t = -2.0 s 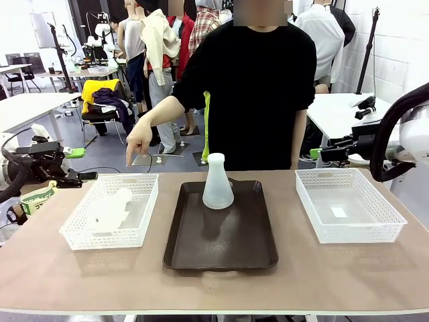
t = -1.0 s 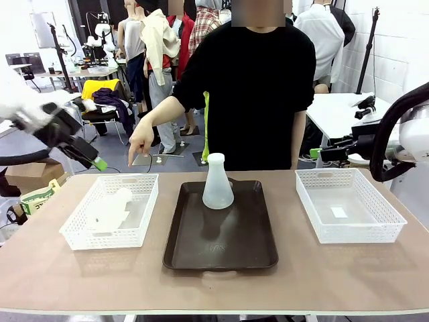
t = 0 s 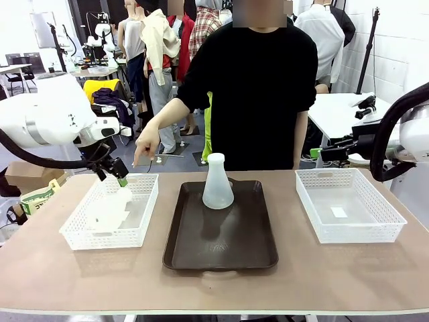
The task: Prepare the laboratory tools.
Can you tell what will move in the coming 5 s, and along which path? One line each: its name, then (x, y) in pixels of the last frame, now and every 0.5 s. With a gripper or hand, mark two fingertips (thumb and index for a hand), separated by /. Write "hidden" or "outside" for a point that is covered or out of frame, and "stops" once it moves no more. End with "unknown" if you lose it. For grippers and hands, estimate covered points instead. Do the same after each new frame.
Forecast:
hand on the left: (144, 154)/(135, 167) (145, 153)/(136, 166) (177, 159)/(170, 168) (202, 164)/(197, 170) (203, 168)/(199, 175) (205, 173)/(201, 181) (206, 176)/(202, 184) stops
robot's left gripper: (125, 185)/(105, 180) (132, 192)/(111, 188) (134, 198)/(112, 195) (133, 200)/(112, 197) (134, 200)/(113, 196) (131, 201)/(118, 199) stops

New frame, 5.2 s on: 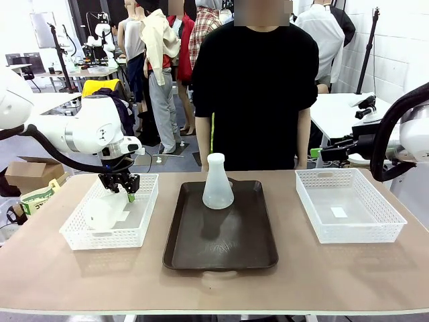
large translucent conical flask: (107, 211) (96, 202) (93, 199) (91, 197) (91, 197) (91, 197) (95, 191) (117, 164) (134, 164) (151, 169) (172, 176)
hand on the left: (208, 176)/(205, 184) (209, 175)/(206, 183) (211, 174)/(208, 182) (212, 174)/(209, 182) (212, 173)/(209, 181) (211, 173)/(208, 181) (208, 174)/(204, 182) (204, 173)/(200, 182) (199, 173)/(195, 182) (195, 174)/(191, 183) (192, 174)/(188, 184)
hand on the right: (295, 172)/(298, 182) (294, 169)/(297, 178) (278, 152)/(277, 157) (260, 145)/(256, 153) (247, 160)/(244, 183) (244, 162)/(242, 186) (243, 161)/(242, 185) (244, 161)/(242, 186) (242, 161)/(240, 186) (242, 162)/(241, 187) (244, 161)/(245, 186)
robot's left gripper: (132, 201)/(120, 199) (124, 192)/(110, 191) (120, 183)/(106, 183) (121, 186)/(106, 186) (121, 186)/(106, 185) (121, 186)/(106, 185) (124, 179)/(110, 179) (142, 145)/(134, 143) (161, 143)/(160, 136) (163, 143)/(161, 136) (199, 163)/(200, 151)

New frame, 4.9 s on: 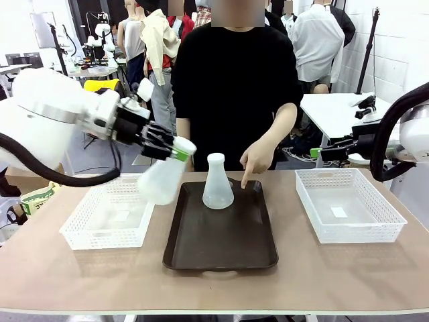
large translucent conical flask: (165, 174) (200, 185) (212, 194) (218, 201) (220, 210) (217, 215) (216, 222) (214, 226) stops
hand on the right: (242, 162)/(243, 188) (253, 156)/(254, 179) (266, 161)/(268, 178) (280, 169)/(283, 179) (273, 174)/(276, 183) (273, 175)/(275, 184) (273, 175)/(274, 184) (272, 175)/(274, 183) (271, 174)/(273, 182) outside outside
robot's left gripper: (189, 158)/(189, 148) (219, 177)/(219, 162) (228, 174)/(229, 161) (227, 183)/(229, 172) (227, 191)/(230, 180) (224, 196)/(227, 186) (221, 203)/(226, 189) (211, 213)/(218, 197) (205, 212)/(212, 196) stops

